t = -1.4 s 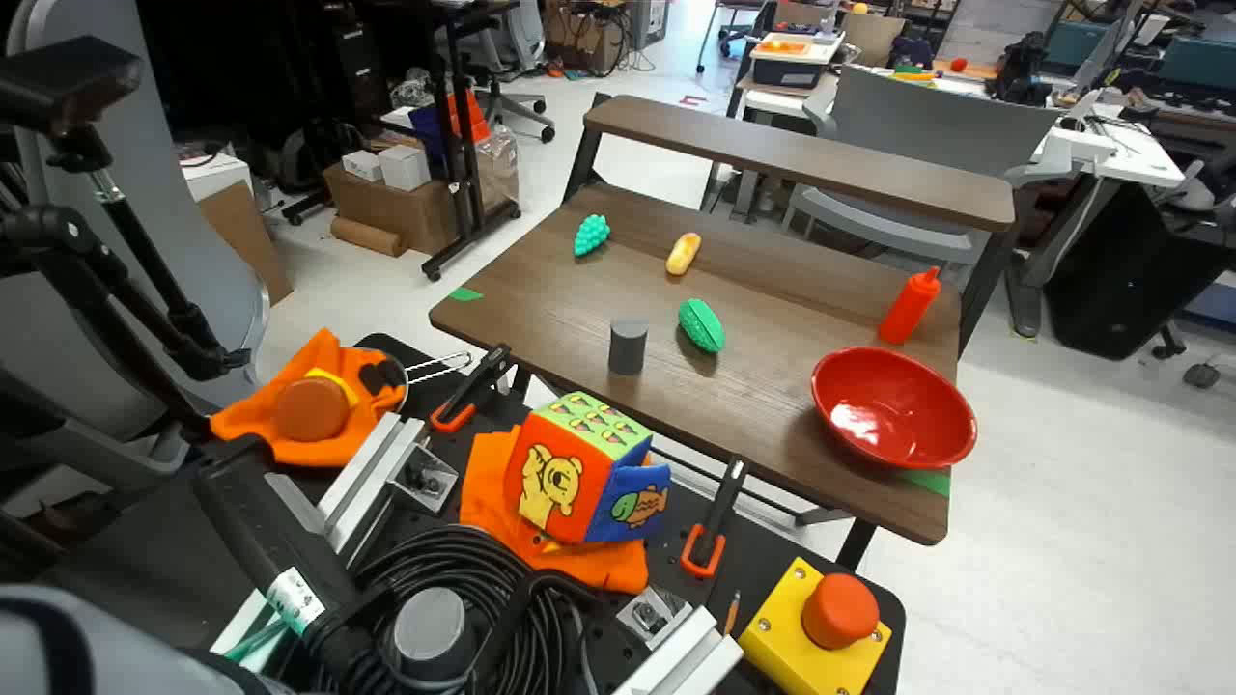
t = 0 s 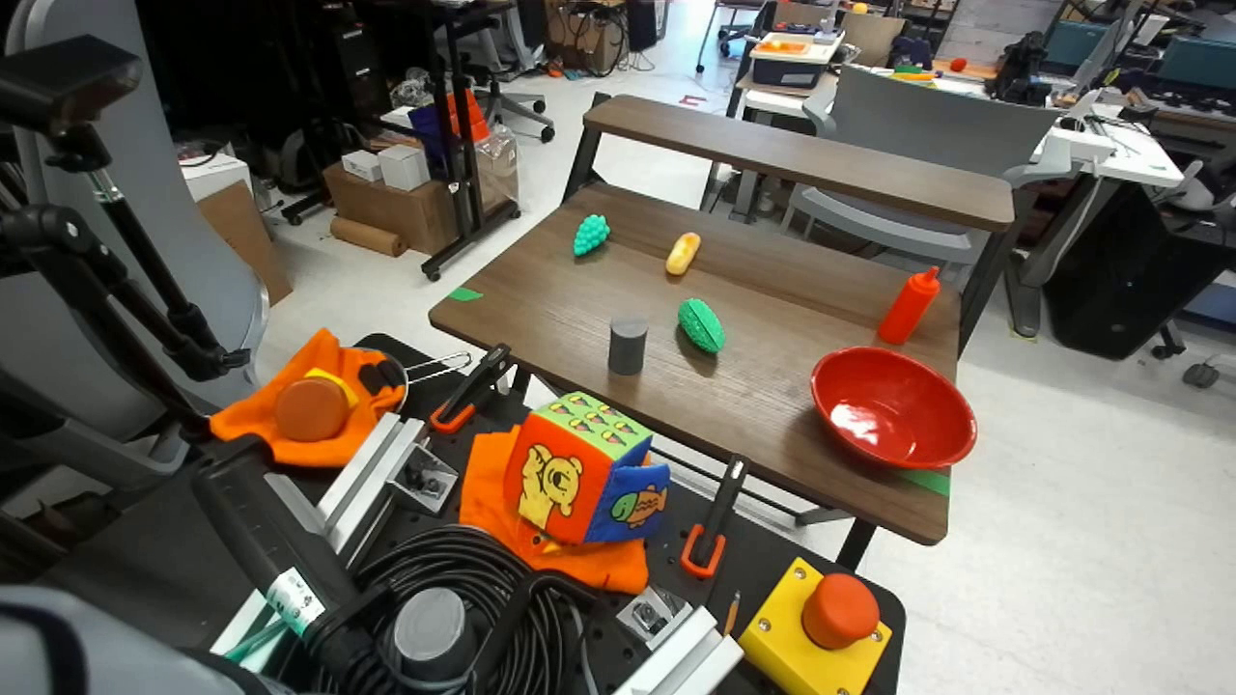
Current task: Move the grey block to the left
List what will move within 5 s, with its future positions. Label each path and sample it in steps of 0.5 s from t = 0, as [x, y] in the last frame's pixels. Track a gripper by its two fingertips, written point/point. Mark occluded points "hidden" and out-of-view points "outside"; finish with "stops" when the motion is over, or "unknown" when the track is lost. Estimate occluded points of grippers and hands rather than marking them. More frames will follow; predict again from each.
grey cylindrical block: [628, 346] [628, 346] [628, 346] [628, 346] [623, 338] [597, 299] [548, 272] [544, 287] [541, 283] stops
gripper: [643, 45]/[546, 43] [697, 208]/[610, 197] [687, 295]/[612, 283] [668, 330]/[598, 320] [646, 343]/[607, 338] [617, 299]/[584, 297] [568, 271]/[535, 271] [562, 287]/[531, 287] [556, 279]/[525, 280] [575, 280]/[517, 284] [592, 222]/[523, 226]

